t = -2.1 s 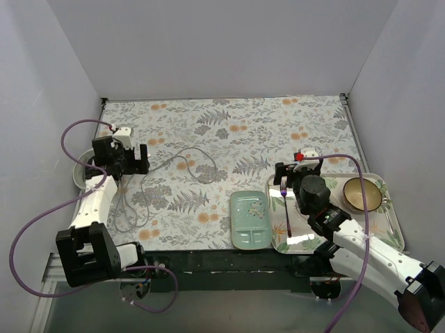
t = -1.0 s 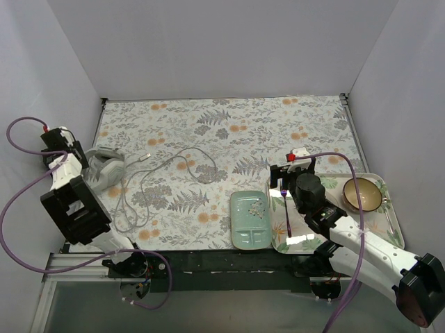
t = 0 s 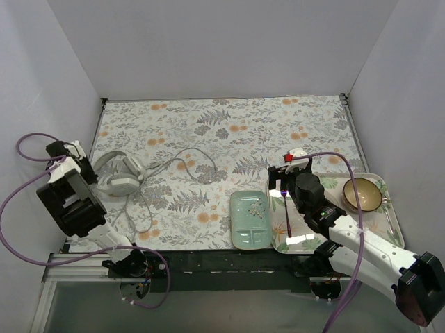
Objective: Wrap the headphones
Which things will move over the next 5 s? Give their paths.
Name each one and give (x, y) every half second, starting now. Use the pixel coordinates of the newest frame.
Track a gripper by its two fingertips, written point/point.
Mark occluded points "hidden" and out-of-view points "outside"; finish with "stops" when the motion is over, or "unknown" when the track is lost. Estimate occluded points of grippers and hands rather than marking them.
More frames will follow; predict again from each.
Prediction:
white headphones with grey cable: (117, 174) (154, 144) (166, 128) (164, 126) (168, 129) (174, 143) (173, 143) (169, 118) (163, 71) (158, 61) (156, 59)
robot's left gripper: (96, 181)/(98, 180) (134, 129)/(137, 129) (132, 121)/(135, 120) (134, 123)/(137, 123) (138, 129)/(147, 129) (140, 133)/(156, 137) (147, 141)/(151, 142) (140, 119)/(144, 119) (129, 73)/(133, 72) (127, 66)/(131, 65) (128, 58)/(132, 58)
robot's right gripper: (269, 169)/(292, 163) (243, 157)/(262, 144) (174, 122)/(196, 109) (175, 124)/(195, 114) (187, 131)/(196, 125) (186, 137)/(194, 129) (187, 140)/(195, 130) (193, 140)/(211, 117) (188, 161)/(204, 143) (173, 160)/(186, 143) (164, 157)/(172, 146)

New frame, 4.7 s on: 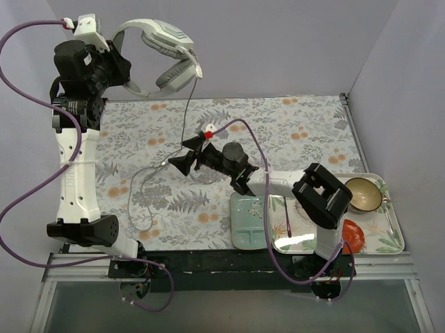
white headphones with grey cable: (156, 58) (156, 59) (155, 67) (167, 109) (194, 141) (208, 150) (220, 141) (218, 100) (213, 69) (203, 45) (178, 29)
robot's left gripper: (126, 63)/(131, 62) (129, 59)/(133, 58) (114, 66)/(120, 65) (127, 104)/(131, 105) (165, 124)/(168, 126) (188, 135)/(191, 138) (200, 122)/(203, 125) (193, 87)/(198, 88) (183, 52)/(187, 52) (171, 41)/(176, 40) (132, 31)/(137, 31)
robot's right gripper: (169, 159)/(181, 143) (162, 150)/(168, 142) (193, 156)/(193, 156) (228, 149)/(228, 149) (239, 122)/(239, 122) (229, 95)/(229, 95) (222, 104)/(224, 102) (202, 117)/(206, 113) (185, 136)/(188, 132) (180, 145)/(180, 145) (181, 177)/(181, 177)

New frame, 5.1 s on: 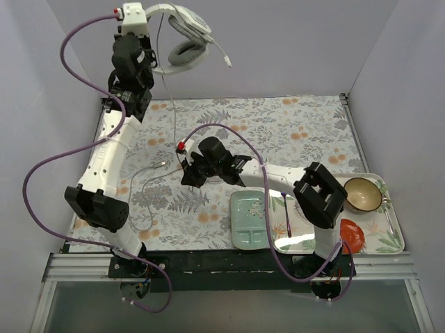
white headphones with grey cable: (178, 39) (181, 104) (202, 144) (207, 142) (216, 127) (209, 84) (202, 46) (184, 26) (175, 63) (179, 106) (199, 133)
robot's left gripper: (133, 38)/(138, 37) (147, 88)/(151, 89) (173, 117)/(176, 120) (182, 121)/(186, 124) (196, 109)/(199, 112) (193, 72)/(197, 74) (170, 40)/(175, 40) (148, 30)/(153, 29) (128, 51)/(133, 51) (142, 86)/(145, 87) (170, 105)/(173, 107)
robot's right gripper: (182, 182)/(182, 182) (212, 167)/(212, 167) (248, 121)/(248, 121) (254, 104)/(254, 104) (227, 104)/(230, 101) (196, 124)/(201, 119) (192, 137)/(192, 137) (174, 164)/(174, 164) (190, 184)/(190, 184) (226, 144)/(226, 144) (248, 105)/(248, 105)

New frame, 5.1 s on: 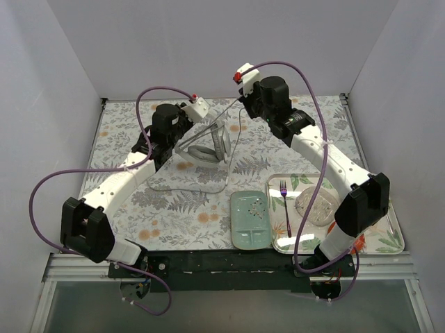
white headphones with grey cable: (204, 140) (207, 140) (211, 117) (210, 86) (202, 52) (193, 28) (182, 30) (180, 84) (187, 118) (197, 125) (206, 136)
robot's left gripper: (178, 114)/(181, 117) (183, 119)/(186, 121) (188, 95)/(192, 97) (183, 66)/(187, 67) (166, 38)/(171, 38) (157, 28)/(161, 27) (133, 25)/(138, 23) (141, 69)/(144, 70) (153, 96)/(156, 98) (165, 101)/(168, 103) (182, 117)/(185, 119)
robot's right gripper: (246, 99)/(246, 99) (248, 100)/(248, 100) (226, 100)/(229, 96) (199, 127)/(204, 123) (195, 140)/(198, 138) (185, 155)/(185, 155) (183, 176)/(183, 176) (203, 176)/(203, 176) (244, 130)/(244, 130) (257, 102)/(257, 102) (257, 95)/(257, 95)

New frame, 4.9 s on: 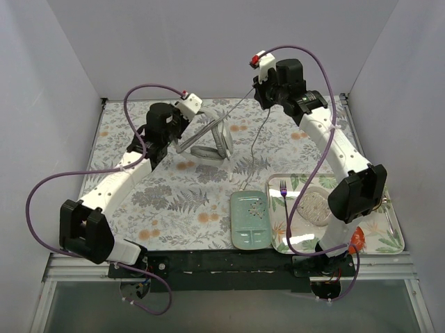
white headphones with grey cable: (204, 137) (213, 125) (213, 95) (213, 71) (210, 61) (197, 46) (183, 55) (181, 104) (192, 123) (193, 124) (174, 88)
robot's left gripper: (180, 116)/(183, 119) (192, 110)/(195, 112) (191, 72)/(195, 74) (187, 54)/(191, 55) (184, 50)/(188, 50) (175, 48)/(179, 47) (139, 51)/(143, 50) (143, 97)/(147, 98) (157, 118)/(160, 120) (167, 114)/(170, 115) (156, 97)/(159, 96)
robot's right gripper: (257, 95)/(257, 95) (240, 92)/(240, 92) (212, 119)/(214, 118) (206, 129)/(208, 127) (207, 136)/(210, 135) (194, 146)/(194, 146) (183, 174)/(183, 174) (199, 178)/(199, 178) (228, 126)/(228, 126) (231, 118)/(231, 118) (209, 163)/(209, 163)

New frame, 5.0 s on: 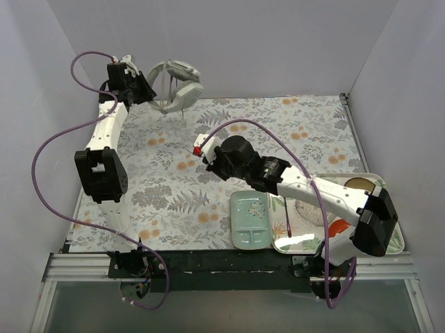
white headphones with grey cable: (173, 86) (166, 72) (146, 63) (158, 81) (176, 117) (193, 146) (206, 148) (207, 154) (207, 150) (206, 147) (204, 146)
robot's left gripper: (155, 95)/(157, 94) (149, 85)/(152, 84) (134, 80)/(136, 78) (138, 90)/(140, 88) (155, 124)/(159, 124) (168, 129)/(171, 130) (184, 127)/(186, 129) (193, 140)/(196, 141) (193, 134)/(196, 135) (189, 131)/(192, 133) (187, 130)/(190, 132)
robot's right gripper: (209, 164)/(209, 164) (201, 181)/(201, 181) (195, 182)/(195, 182) (154, 194)/(154, 194) (165, 176)/(165, 176) (206, 129)/(206, 129) (242, 120)/(242, 120) (231, 130)/(231, 130) (225, 131)/(228, 128) (227, 135)/(235, 129) (228, 145)/(235, 138)

